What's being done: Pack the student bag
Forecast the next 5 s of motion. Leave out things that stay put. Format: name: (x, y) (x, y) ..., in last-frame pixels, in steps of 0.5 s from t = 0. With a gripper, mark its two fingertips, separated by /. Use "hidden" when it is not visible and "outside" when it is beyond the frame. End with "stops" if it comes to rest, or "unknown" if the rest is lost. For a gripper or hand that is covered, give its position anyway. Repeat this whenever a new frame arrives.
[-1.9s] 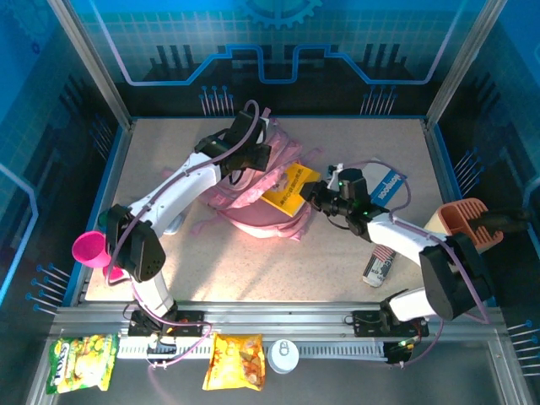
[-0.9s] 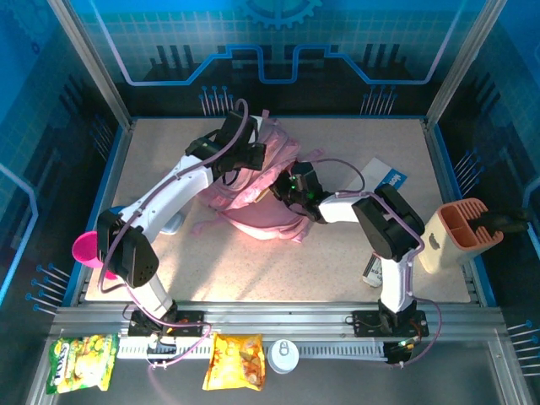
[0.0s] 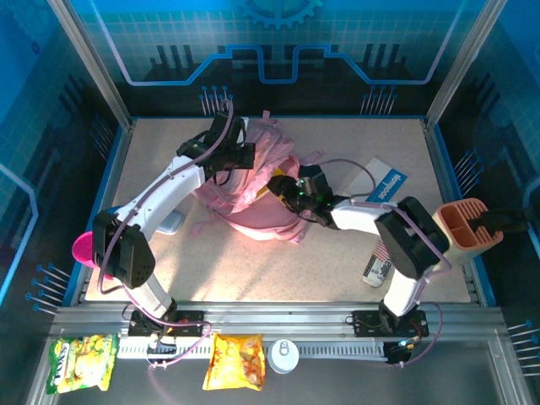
blue and white notebook: (374, 187) (374, 187) (371, 188) (367, 189) (354, 198) (336, 211) stops
robot's left gripper: (248, 156)/(248, 156) (230, 166)/(249, 166) (223, 159)/(252, 161) (222, 160)/(251, 160) (231, 165)/(259, 163) (263, 167)/(286, 162) (303, 195)/(325, 193) (313, 208)/(325, 207) (308, 215)/(321, 215) (310, 216)/(321, 216) (313, 217)/(323, 216)
robot's right gripper: (269, 185)/(278, 195) (313, 181)/(334, 197) (338, 174)/(360, 188) (335, 177)/(357, 190) (311, 198)/(333, 206) (315, 206)/(333, 211) (341, 203)/(355, 210) (344, 212)/(355, 218) stops

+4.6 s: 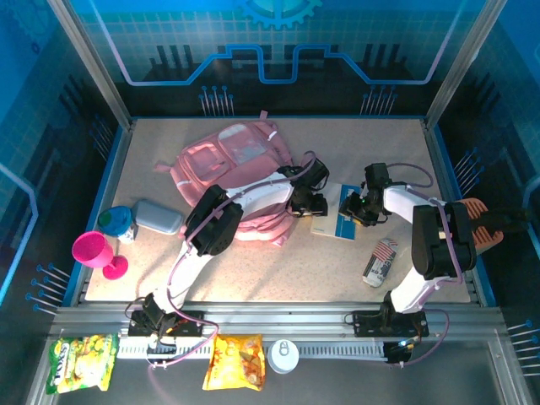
blue and white notebook: (335, 211) (336, 210) (338, 209) (322, 195) (281, 160) (264, 158) (262, 165) (264, 166) (285, 168) (311, 172) (337, 175)
robot's left gripper: (311, 216)/(322, 216) (314, 217)/(324, 216) (323, 212)/(328, 211) (320, 205)/(320, 205) (283, 166)/(283, 166) (262, 170)/(262, 170) (260, 178)/(260, 178) (262, 177)/(262, 177) (263, 180)/(266, 177) (251, 181)/(269, 177) (254, 190)/(269, 198)
robot's right gripper: (343, 214)/(354, 220) (343, 212)/(353, 219) (342, 212)/(353, 219) (343, 209)/(355, 218) (331, 185)/(341, 204) (292, 181)/(301, 198) (276, 179)/(281, 196) (280, 171)/(281, 184) (283, 178)/(283, 179) (322, 167)/(323, 168) (346, 182)/(346, 183)

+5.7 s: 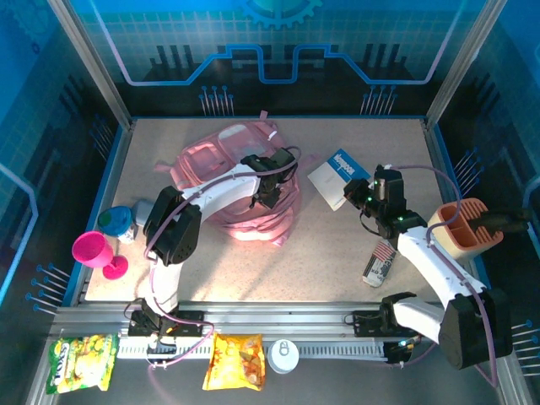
pink backpack: (240, 179) (240, 179) (243, 178) (248, 178) (251, 179) (253, 180) (254, 181) stops
blue and white notebook: (339, 180) (347, 181) (332, 183) (303, 185) (284, 184) (273, 182) (264, 181) hidden hidden hidden hidden
robot's left gripper: (257, 194)/(263, 198) (259, 184)/(260, 184) (253, 159)/(253, 159) (263, 157)/(264, 157) (264, 158)/(265, 158) (260, 154)/(261, 154) (259, 153)/(260, 154) (267, 167)/(270, 168) (239, 179)/(255, 176) (199, 211)/(209, 202) (206, 210)/(212, 202)
robot's right gripper: (348, 186)/(348, 186) (354, 188)/(355, 188) (346, 193)/(347, 194) (309, 191)/(310, 191) (283, 183)/(284, 183) (269, 179)/(269, 179) (275, 179)/(284, 190) (311, 189)/(324, 202) (322, 192)/(337, 205) (314, 200)/(330, 212) (310, 204)/(323, 215)

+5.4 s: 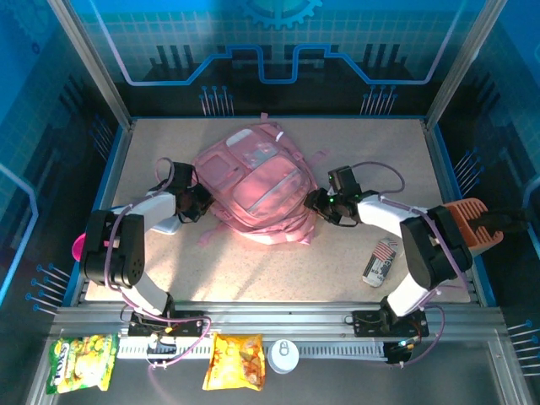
pink backpack: (257, 182) (267, 175) (277, 170) (281, 169) (282, 169) (282, 169) (283, 169) (283, 169) (283, 168) stops
robot's left gripper: (211, 205)/(211, 204) (236, 208)/(236, 207) (248, 202)/(248, 201) (248, 194)/(248, 194) (249, 193)/(249, 193) (251, 194)/(251, 194) (252, 194)/(252, 194) (252, 196)/(253, 196) (252, 196)/(252, 196) (253, 196)/(253, 196) (252, 192)/(253, 191)
robot's right gripper: (307, 204)/(317, 211) (329, 182)/(341, 187) (317, 183)/(334, 187) (268, 224)/(279, 222) (264, 209)/(272, 210) (268, 207)/(274, 207) (275, 208)/(277, 208) (298, 213)/(302, 213) (293, 213)/(298, 212) (305, 214)/(305, 214) (318, 212)/(318, 212)

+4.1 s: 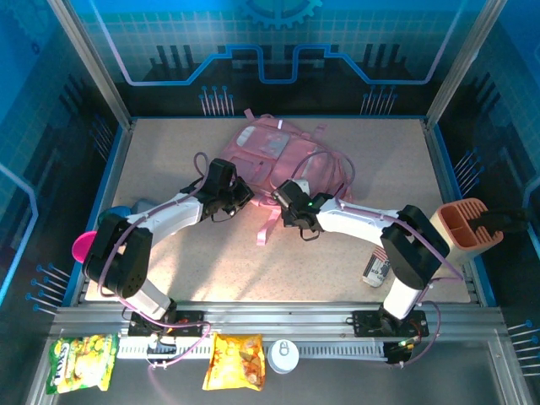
pink backpack: (283, 168) (285, 166) (280, 163) (273, 163) (269, 164) (269, 164) (269, 164) (270, 164) (272, 164) (276, 164) (277, 165)
robot's left gripper: (252, 196)/(252, 196) (253, 195)/(254, 195) (246, 191)/(249, 187) (245, 203)/(254, 191) (255, 209)/(260, 201) (260, 205)/(260, 205) (260, 205)/(260, 205) (258, 201)/(259, 200) (255, 197)/(255, 197) (233, 188)/(237, 183) (225, 204)/(233, 194)
robot's right gripper: (295, 213)/(298, 213) (313, 214)/(314, 214) (310, 211)/(310, 211) (278, 214)/(279, 214) (278, 215)/(279, 215) (280, 215)/(283, 214) (283, 215)/(286, 215) (305, 206)/(305, 206) (318, 204)/(319, 204) (281, 222)/(281, 222) (260, 222)/(261, 221)

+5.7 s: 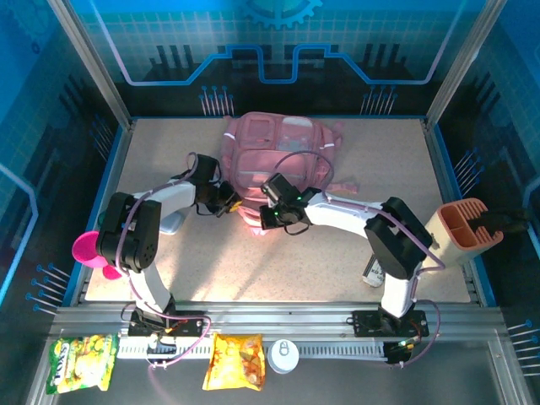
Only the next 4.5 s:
robot's left gripper: (239, 205)/(240, 204) (240, 204)/(240, 204) (238, 202)/(238, 201) (206, 199)/(216, 189) (224, 212)/(233, 200) (233, 210)/(236, 206) (234, 208)/(234, 207) (233, 208)/(234, 208) (239, 210)/(240, 209) (245, 219)/(254, 212)
robot's right gripper: (266, 221)/(267, 221) (300, 212)/(300, 212) (313, 204)/(313, 203) (276, 213)/(276, 213) (252, 215)/(252, 215) (256, 219)/(257, 219) (290, 211)/(290, 211) (309, 195)/(310, 195) (314, 188)/(324, 190) (301, 188)/(310, 193)

